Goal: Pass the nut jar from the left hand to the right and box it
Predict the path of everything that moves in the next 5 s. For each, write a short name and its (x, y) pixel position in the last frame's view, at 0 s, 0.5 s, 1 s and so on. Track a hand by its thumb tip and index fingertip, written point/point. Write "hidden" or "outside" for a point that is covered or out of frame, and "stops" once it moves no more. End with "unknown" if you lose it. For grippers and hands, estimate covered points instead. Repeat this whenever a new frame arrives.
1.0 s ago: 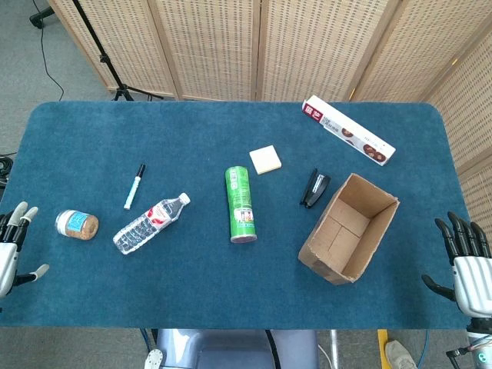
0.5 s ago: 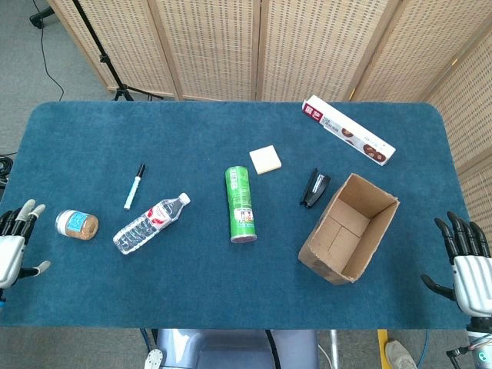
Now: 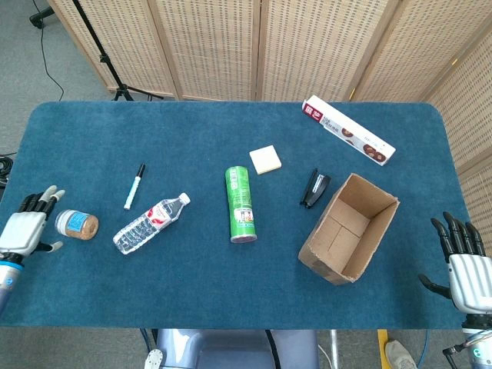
nut jar with blue label: (77, 224) (78, 224) (107, 226) (196, 256) (239, 275) (247, 273) (243, 278) stops
left robot hand: (61, 244)/(64, 191) (81, 241)/(87, 204) (107, 246)/(115, 208) (185, 271)/(210, 245) (228, 286)/(257, 270) (226, 283)/(265, 255) (133, 241)/(145, 188) (57, 241)/(43, 179) (36, 244)/(14, 181) stops
right robot hand: (419, 275)/(432, 219) (421, 274)/(434, 218) (425, 273)/(441, 216) (431, 271)/(453, 215) (433, 270)/(456, 213) (433, 270)/(455, 214) (426, 272)/(444, 216) (397, 275)/(395, 225) (325, 284)/(302, 253) (271, 290)/(250, 272) (242, 291)/(225, 274)

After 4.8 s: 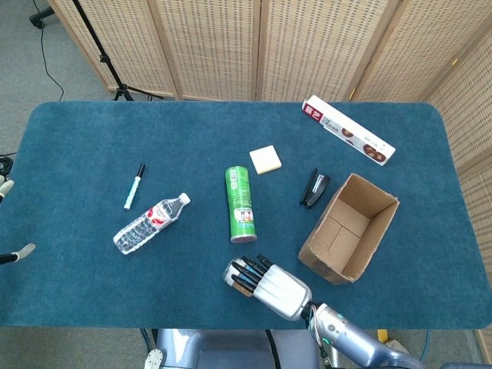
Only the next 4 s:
nut jar with blue label: (243, 278) hidden hidden hidden hidden (326, 195) (355, 211) (341, 232) (340, 238)
left robot hand: (35, 244)/(13, 181) (35, 244)/(12, 181) (35, 244)/(14, 181) (36, 245)/(16, 182) (37, 246)/(18, 183) (38, 247)/(20, 184) (39, 248)/(21, 184) (41, 248)/(23, 184) (42, 253)/(25, 190)
right robot hand: (248, 292)/(232, 276) (234, 289)/(215, 271) (230, 289)/(211, 276) (226, 274)/(206, 262) (264, 235)/(242, 206) (332, 219)/(316, 172) (356, 233)/(351, 186) (361, 243)/(354, 182) (382, 241)/(377, 182)

